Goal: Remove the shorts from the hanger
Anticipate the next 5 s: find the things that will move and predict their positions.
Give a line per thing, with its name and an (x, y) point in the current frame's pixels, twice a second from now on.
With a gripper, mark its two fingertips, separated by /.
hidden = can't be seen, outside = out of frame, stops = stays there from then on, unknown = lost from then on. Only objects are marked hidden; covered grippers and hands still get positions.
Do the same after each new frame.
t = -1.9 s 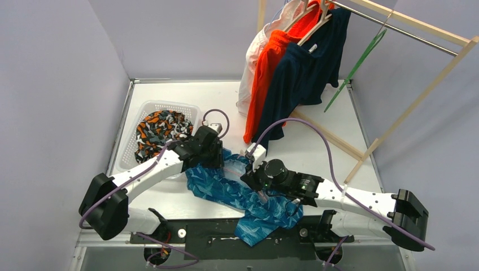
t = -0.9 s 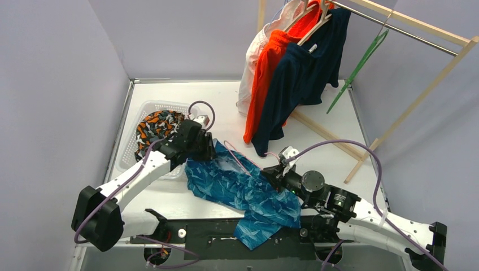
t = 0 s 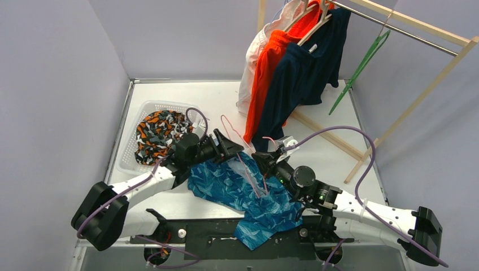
pink wire hanger: (249, 154) (247, 153) (226, 145) (215, 139) (217, 140) (217, 141) (218, 142) (221, 142) (242, 151) (271, 151) (306, 143)
robot's left gripper: (236, 153)/(242, 148) (240, 155)/(240, 155) (213, 142)/(213, 142) (204, 142)/(204, 142) (210, 145)/(210, 145) (211, 149)/(211, 149) (212, 150)/(212, 150) (213, 152)/(213, 151) (204, 154)/(209, 143) (196, 147)/(203, 136) (196, 147)/(203, 137)
robot's right gripper: (254, 153)/(254, 152) (251, 155)/(258, 151) (254, 169)/(265, 162) (257, 176)/(268, 169) (258, 178)/(265, 172) (256, 175)/(256, 175) (254, 177)/(259, 172) (257, 175)/(257, 175) (268, 177)/(268, 177) (300, 184)/(300, 184) (331, 180)/(331, 180)

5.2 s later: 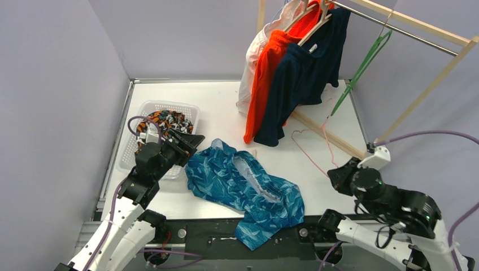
pink wire hanger: (318, 141) (343, 130) (366, 119) (360, 114) (353, 109) (355, 106) (357, 105) (341, 120) (316, 117) (311, 97) (304, 82)
robot's right gripper: (329, 171)/(329, 171) (335, 156)/(336, 156) (346, 150)/(347, 150) (340, 148)/(341, 148) (340, 140)/(341, 141) (343, 133)/(343, 133) (346, 134)/(347, 134) (341, 150)/(342, 150) (311, 151)/(312, 151) (296, 130)/(296, 130) (290, 112)/(290, 112)

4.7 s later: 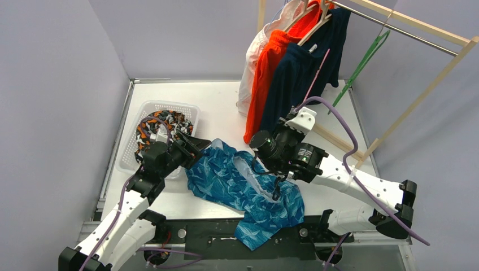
pink wire hanger: (311, 88) (299, 78) (308, 79) (313, 88) (300, 87) (291, 88) (300, 96) (308, 102) (309, 95) (309, 92) (307, 99)
robot's right gripper: (295, 117)/(296, 117) (285, 107)/(286, 107) (288, 106)/(289, 106) (299, 118)/(300, 118) (283, 101)/(283, 101) (277, 104)/(278, 104) (295, 118)/(295, 118) (300, 118)/(301, 118) (301, 103)/(301, 103) (300, 104)/(301, 104) (300, 113)/(301, 113)

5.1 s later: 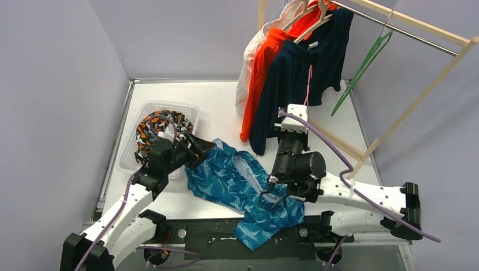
pink wire hanger: (307, 100) (281, 125) (268, 144) (264, 147) (267, 151) (264, 164) (259, 178) (260, 178) (270, 174) (262, 176) (255, 169)
robot's left gripper: (207, 154)/(215, 145) (230, 142)/(239, 137) (245, 142)/(253, 137) (268, 150)/(274, 145) (272, 153)/(272, 153) (264, 171)/(264, 171) (257, 187)/(257, 187) (257, 188)/(257, 188) (247, 175)/(254, 181) (247, 182)/(260, 189) (240, 190)/(255, 195)
robot's right gripper: (299, 118)/(300, 118) (284, 144)/(284, 144) (282, 167)/(282, 167) (275, 172)/(276, 171) (273, 174)/(278, 173) (276, 161)/(290, 159) (271, 140)/(279, 140) (262, 143)/(263, 142) (266, 138)/(266, 138) (265, 136)/(266, 136) (269, 132)/(269, 132)

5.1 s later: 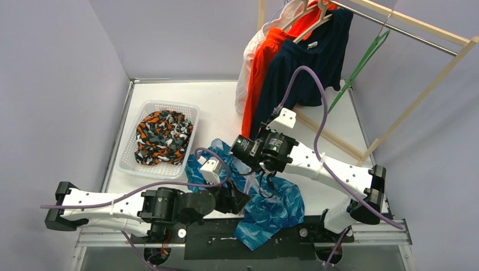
pink wire hanger: (254, 165) (251, 159) (248, 150) (256, 138) (272, 125) (297, 86) (313, 65) (326, 54) (335, 47) (336, 48) (335, 51)
robot's left gripper: (237, 191)/(248, 195) (237, 192)/(237, 192) (230, 188)/(230, 188) (234, 170)/(234, 170) (243, 169)/(243, 169) (259, 125)/(259, 125) (284, 93)/(284, 93) (299, 80)/(299, 80) (301, 79)/(301, 79) (292, 83)/(301, 86) (263, 105)/(273, 110)
robot's right gripper: (270, 131)/(271, 132) (270, 129)/(270, 129) (267, 130)/(281, 135) (268, 143)/(286, 144) (280, 162)/(299, 161) (277, 168)/(295, 164) (276, 168)/(295, 165) (271, 169)/(290, 166) (272, 170)/(291, 169) (280, 169)/(299, 172) (286, 166)/(304, 174)

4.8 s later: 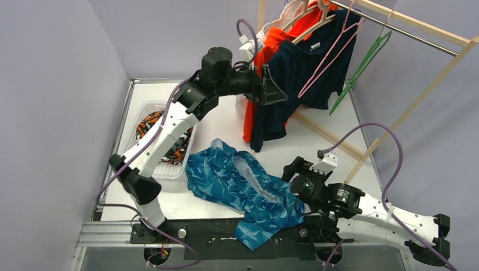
blue patterned shorts: (244, 192) (244, 192) (244, 193) (243, 195) (242, 198) (242, 198) (242, 198) (242, 198) (242, 198) (251, 198) (256, 198)
robot's left gripper: (276, 91)/(286, 96) (241, 130)/(253, 135) (218, 167)/(232, 168) (232, 183)/(243, 178) (234, 187)/(247, 180) (236, 183)/(251, 177) (237, 186)/(253, 182) (232, 183)/(250, 177) (238, 194)/(257, 189) (254, 195)/(255, 195) (245, 185)/(256, 185)
robot's right gripper: (286, 167)/(304, 174) (288, 162)/(304, 173) (272, 170)/(287, 177) (251, 190)/(253, 190) (238, 199)/(247, 197) (249, 192)/(258, 189) (268, 177)/(279, 177) (277, 168)/(289, 171) (282, 167)/(294, 171) (283, 169)/(295, 173) (287, 174)/(293, 177)

